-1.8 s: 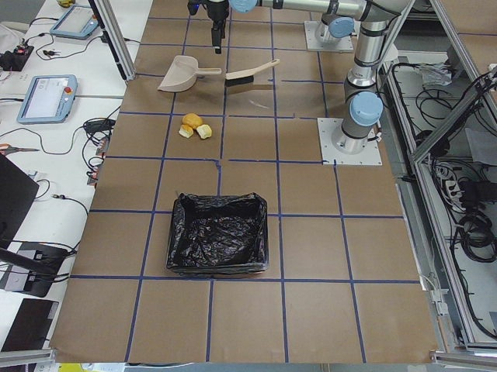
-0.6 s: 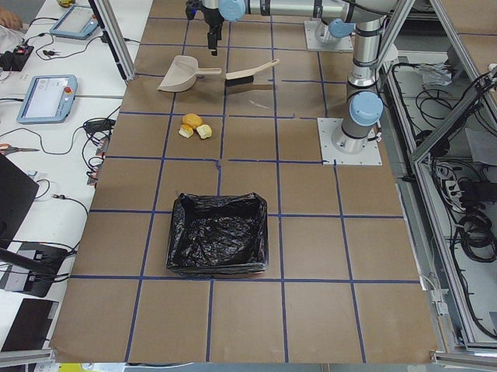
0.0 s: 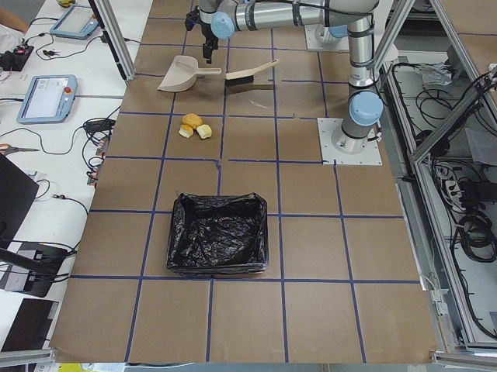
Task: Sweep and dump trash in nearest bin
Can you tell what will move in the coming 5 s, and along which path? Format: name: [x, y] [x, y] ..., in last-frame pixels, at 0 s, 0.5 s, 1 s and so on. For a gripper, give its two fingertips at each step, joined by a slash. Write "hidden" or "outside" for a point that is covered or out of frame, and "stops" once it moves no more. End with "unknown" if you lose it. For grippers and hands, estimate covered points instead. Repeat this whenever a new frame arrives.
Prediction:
beige dustpan: [183, 74] [183, 74] [183, 74] [183, 74] [183, 72] [178, 72] [167, 73] [163, 80] [165, 91] [174, 106] [188, 124]
robot's left gripper: [210, 64]/[216, 51] [210, 71]/[216, 59] [210, 78]/[218, 66] [211, 80]/[218, 69] [212, 76]/[215, 71] [208, 76]/[211, 72] [198, 73]/[200, 69] [190, 78]/[193, 73] [190, 90]/[195, 86] [196, 107]/[202, 102] [206, 131]/[214, 128]
robot's right gripper: outside outside outside outside [256, 12]/[253, 3] [265, 41]/[260, 32] [270, 60]/[263, 51] [271, 67]/[264, 59] [273, 70]/[266, 62] [272, 71]/[268, 65] [271, 70]/[269, 67]

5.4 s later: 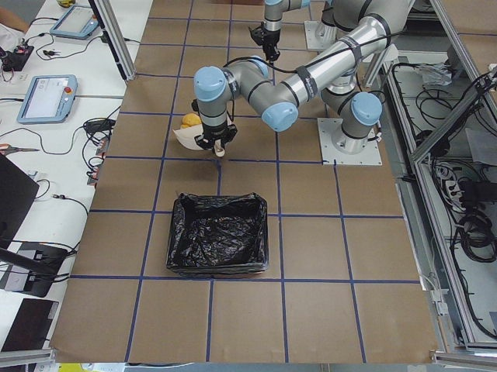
beige dustpan: [200, 138] [204, 146] [205, 152] [201, 151] stops
beige hand brush with black bristles: [248, 69] [237, 63] [227, 62] [221, 71] [217, 81] [218, 94] [219, 102] hidden hidden hidden hidden
small bread chunk: hidden hidden hidden hidden [204, 131] hidden hidden hidden hidden hidden [214, 140]
robot's left gripper: [214, 152]/[223, 150] [215, 167]/[224, 165] [209, 178]/[218, 176] [200, 176]/[208, 175] stops
robot's right gripper: [269, 68]/[267, 65] [262, 63]/[260, 60] [255, 58]/[255, 55] [243, 71]/[245, 68] [237, 89]/[240, 85] [234, 105]/[238, 102] [238, 115]/[241, 111] [232, 123]/[235, 119] [229, 122]/[230, 117] [229, 122]/[226, 118] [228, 120]/[224, 117]

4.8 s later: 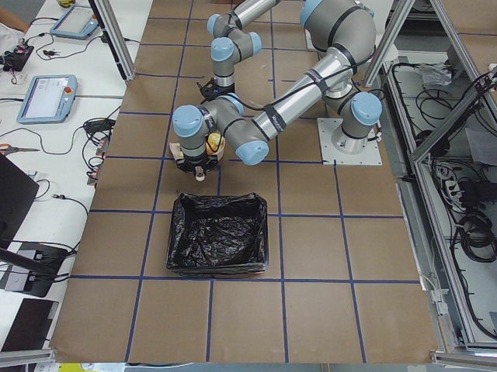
beige dustpan: [197, 151] [197, 151] [197, 150] [195, 148] [192, 151] [190, 153] [188, 155] [187, 156] [185, 157] [183, 158] [185, 167]
beige hand brush with black bristles: hidden hidden hidden [195, 120] [203, 96] [211, 71] [220, 64] [229, 68] [238, 71] [243, 71] [243, 69]
small bread chunk: hidden hidden hidden hidden hidden [182, 156] [182, 157] [181, 159] [180, 160] [178, 164] [179, 177]
small bread chunk: [214, 140] [214, 140] [213, 140] [212, 140] hidden hidden hidden hidden [200, 136] [198, 136] [195, 142]
robot's left gripper: [196, 174]/[205, 173] [197, 174]/[205, 173] [196, 174]/[204, 173] [196, 172]/[205, 171] [196, 172]/[205, 170] [197, 173]/[205, 171] [197, 174]/[205, 172] [197, 173]/[205, 170] [198, 173]/[206, 170] [203, 177]/[211, 173] [211, 186]/[219, 180]
robot's right gripper: [228, 121]/[225, 117] [228, 120]/[225, 116] [227, 118]/[225, 114] [222, 111]/[220, 107] [213, 80]/[212, 77] [229, 62]/[229, 58] [251, 57]/[252, 53] [267, 62]/[268, 58] [273, 69]/[273, 65] [267, 66]/[266, 62] [269, 66]/[269, 63]

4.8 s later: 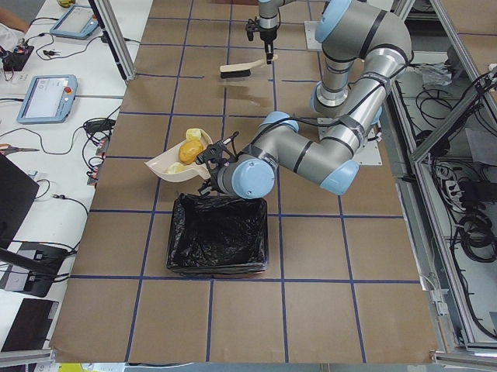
beige dustpan: [182, 160] [190, 179] [206, 200] [228, 222] [242, 238] [240, 239] [238, 241] [232, 237] [215, 210] [197, 182] [183, 143]
orange-yellow potato: [190, 151] [197, 170] [212, 190] [233, 212] [243, 228] [230, 232] [216, 236] [206, 240] stops
small bread chunk: [175, 168] [184, 193] [201, 216] [224, 238] [240, 253] hidden hidden hidden hidden [206, 259] [206, 259]
small bread chunk: [194, 136] [196, 152] [208, 172] [227, 194] [238, 210] [233, 213] [227, 216] [223, 219] stops
robot's left gripper: [207, 182]/[216, 176] [224, 201]/[231, 193] [259, 230]/[265, 220] [282, 246]/[287, 236] [288, 258]/[293, 248] [274, 253]/[280, 244] [267, 248]/[275, 240] [270, 240]/[278, 232] [260, 217]/[269, 210] [228, 175]/[238, 171] [204, 135]/[214, 133]
robot's right gripper: [268, 66]/[268, 62] [271, 68]/[270, 65] [272, 71]/[272, 68] [272, 72]/[272, 69] [273, 73]/[272, 69] [273, 77]/[272, 68] [268, 73]/[267, 62] [256, 48]/[255, 37] [245, 6]/outside outside outside

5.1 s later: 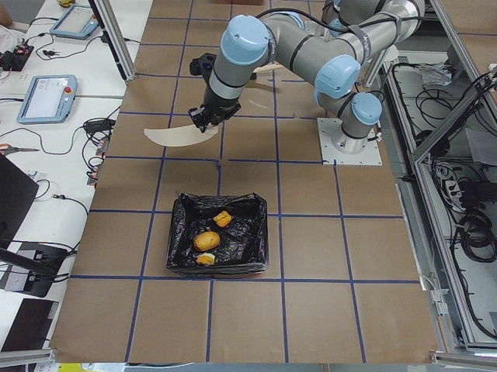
beige dustpan: [180, 136] [178, 118] [175, 101] [175, 87] [177, 78] [180, 69] [180, 67] [183, 67] [187, 67] [191, 66] [193, 66]
robot's left gripper: [202, 130]/[212, 128] [195, 106]/[203, 103] [192, 92]/[199, 88] [196, 77]/[202, 73] [203, 68]/[207, 63] [202, 60]/[206, 56] [202, 58]/[205, 54] [207, 57]/[209, 53] [211, 59]/[213, 55] [216, 58]/[218, 54] [220, 61]/[222, 57]

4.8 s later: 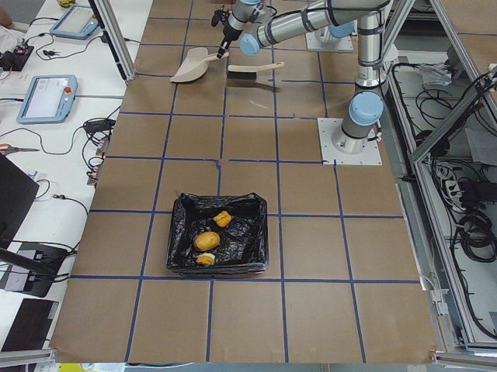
robot's left gripper: [219, 58]/[221, 54] [221, 63]/[223, 59] [222, 64]/[224, 60] [222, 65]/[224, 61] [220, 65]/[224, 58] [214, 68]/[220, 56] [219, 70]/[224, 57] [229, 55]/[233, 41] [233, 49]/[237, 34] [235, 49]/[237, 34] [232, 53]/[233, 37]

